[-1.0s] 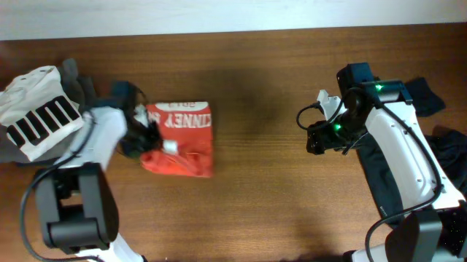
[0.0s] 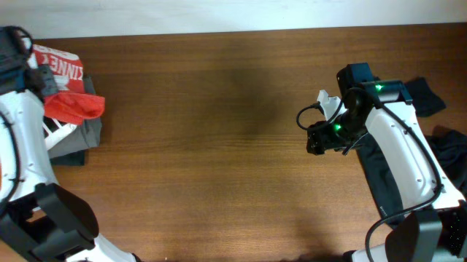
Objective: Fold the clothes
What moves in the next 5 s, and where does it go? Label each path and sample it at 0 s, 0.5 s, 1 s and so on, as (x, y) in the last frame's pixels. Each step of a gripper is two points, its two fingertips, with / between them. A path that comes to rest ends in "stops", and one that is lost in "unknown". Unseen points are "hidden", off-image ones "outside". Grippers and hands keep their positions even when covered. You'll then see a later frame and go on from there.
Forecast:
folded red shirt with white lettering: (64, 85) (42, 93) (41, 99) (36, 102) stops
robot's left gripper: (30, 86)/(32, 86) (7, 100)/(9, 99) outside/(17, 105) (2, 113)/(35, 96) (111, 106)/(148, 100) (115, 133)/(154, 127) (103, 156)/(147, 153) (109, 200)/(152, 196) stops
robot's right gripper: (309, 150)/(332, 146) (309, 151)/(332, 147) (309, 152)/(333, 148) (304, 151)/(336, 146) (301, 135)/(333, 131) (323, 133)/(364, 127) (331, 172)/(373, 165) (329, 186)/(370, 179) (334, 184)/(376, 176) (324, 162)/(364, 153) (316, 163)/(354, 154)

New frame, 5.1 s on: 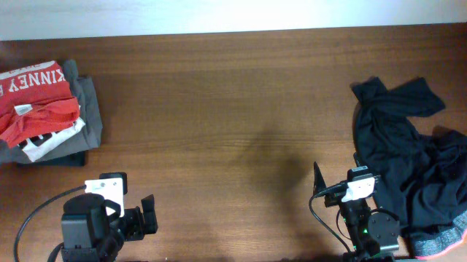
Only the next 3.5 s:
robot's left gripper: (110, 202)/(152, 198) (110, 202)/(153, 198) (110, 202)/(152, 198) (116, 179)/(156, 177) (117, 168)/(156, 166) stops

